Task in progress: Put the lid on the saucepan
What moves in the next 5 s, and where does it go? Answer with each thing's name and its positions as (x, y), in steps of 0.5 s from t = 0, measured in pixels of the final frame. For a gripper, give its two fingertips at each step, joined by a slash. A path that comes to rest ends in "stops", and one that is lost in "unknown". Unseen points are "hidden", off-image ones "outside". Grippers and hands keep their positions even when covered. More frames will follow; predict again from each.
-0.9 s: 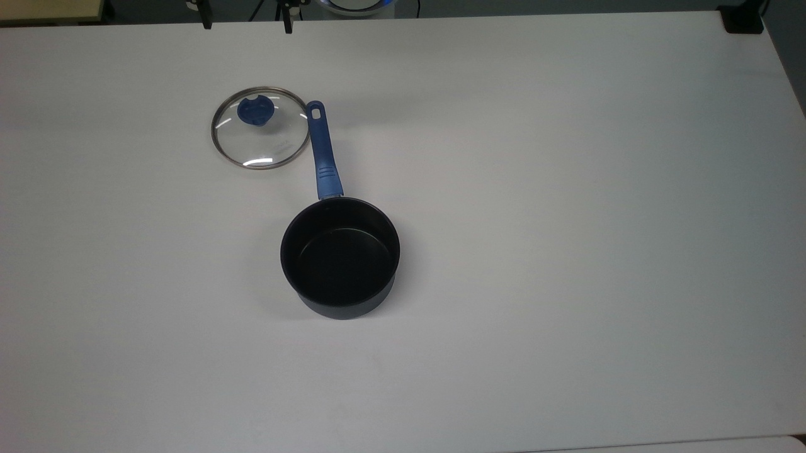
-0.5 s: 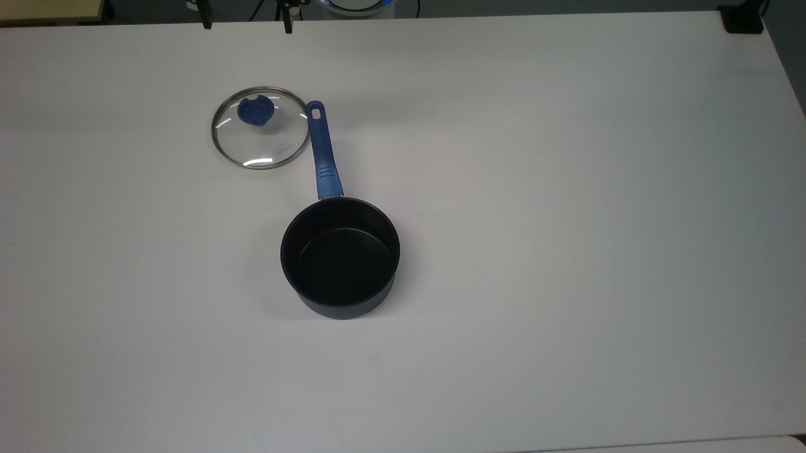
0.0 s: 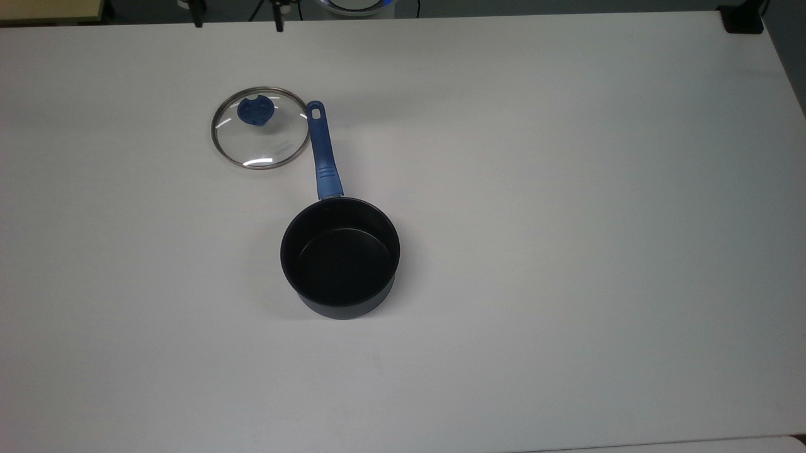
glass lid with blue knob: (261, 127) (261, 127) (261, 127) (261, 127) (262, 128) (247, 115) (215, 97) (253, 170) (308, 231) (335, 252) (340, 254)
gripper: (201, 25)/(274, 28) (161, 61)/(223, 52) (213, 106)/(263, 96) (226, 111)/(277, 100) (247, 126)/(283, 118) (244, 120)/(275, 113) (193, 87)/(230, 83) (236, 161)/(273, 168) (291, 222)/(321, 239) (322, 243)/(350, 262) (326, 246)/(354, 265)

